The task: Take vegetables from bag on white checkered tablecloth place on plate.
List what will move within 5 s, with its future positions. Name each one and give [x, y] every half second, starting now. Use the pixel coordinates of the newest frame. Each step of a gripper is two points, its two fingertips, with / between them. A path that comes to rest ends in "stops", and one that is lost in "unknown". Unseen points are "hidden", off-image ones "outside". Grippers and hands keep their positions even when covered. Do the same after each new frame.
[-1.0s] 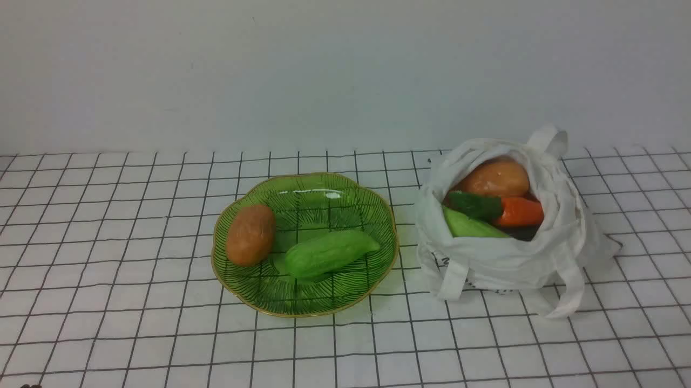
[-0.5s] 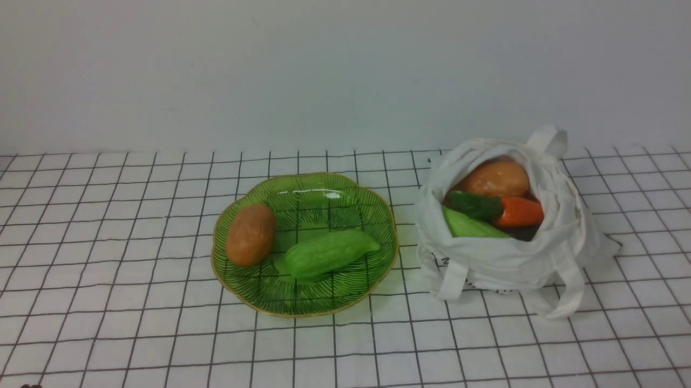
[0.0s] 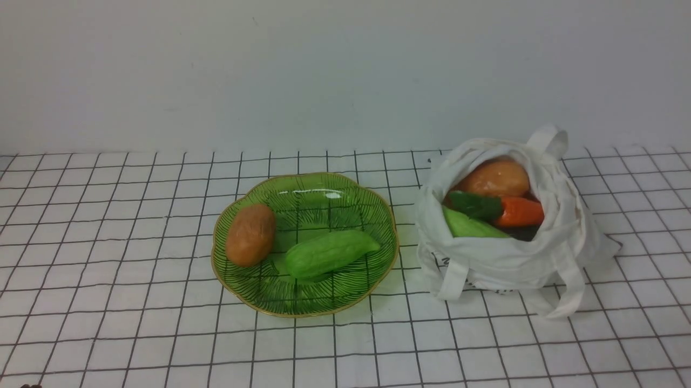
orange carrot with green leaves: [505, 210] [505, 210] [505, 210] [505, 210] [505, 210] [505, 214] [515, 185] [515, 141] [409, 99] [304, 153] [273, 216]
white cloth bag: [510, 222] [510, 222] [510, 222] [510, 222] [510, 222] [510, 224] [512, 217] [532, 222] [545, 228] stops
glossy brown potato: [493, 182] [493, 182] [493, 182] [493, 182] [493, 182] [487, 182] [484, 184] [511, 196] [529, 204] stops
light green vegetable: [475, 228] [475, 228] [475, 228] [475, 228] [475, 228] [473, 234] [469, 226] [500, 233] [523, 240] stops
robot's right gripper: outside outside outside [616, 256]/[616, 256] [511, 200]/[528, 187] [491, 223]/[523, 195] [505, 214]/[527, 191] [514, 148]/[544, 128] [408, 69]/[440, 56] [274, 160]/[304, 159] [256, 203]/[283, 206]

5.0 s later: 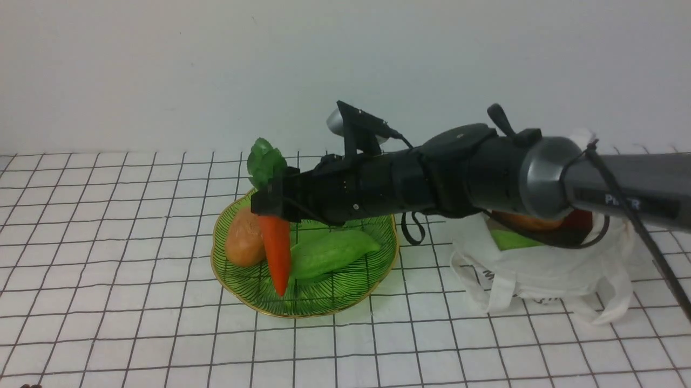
orange carrot with green leaves: [273, 216] [275, 221] [299, 235] stops
robot's right gripper: [256, 203]/[283, 206] [254, 207]/[291, 212] [272, 190]/[306, 186] [442, 35]/[442, 35] outside outside outside outside outside stops

